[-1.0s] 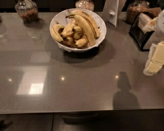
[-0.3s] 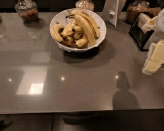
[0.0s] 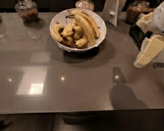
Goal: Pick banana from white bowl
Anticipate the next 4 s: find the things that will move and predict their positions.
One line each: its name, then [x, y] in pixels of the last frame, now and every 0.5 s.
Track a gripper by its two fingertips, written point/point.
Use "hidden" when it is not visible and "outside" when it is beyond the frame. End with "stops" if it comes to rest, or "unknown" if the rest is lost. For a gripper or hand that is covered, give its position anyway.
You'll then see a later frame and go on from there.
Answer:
long yellow banana: [84, 27] [84, 27] [84, 27] [84, 27] [84, 27] [84, 26] [84, 26] [85, 26] [89, 25]
robot gripper: [138, 65]/[137, 24] [121, 53]/[124, 18] [103, 40]/[111, 13] [92, 37]/[102, 17] [86, 36]/[97, 21] [85, 35]/[96, 22] [84, 34]/[95, 23] [84, 34]/[95, 26] [87, 34]/[97, 29]

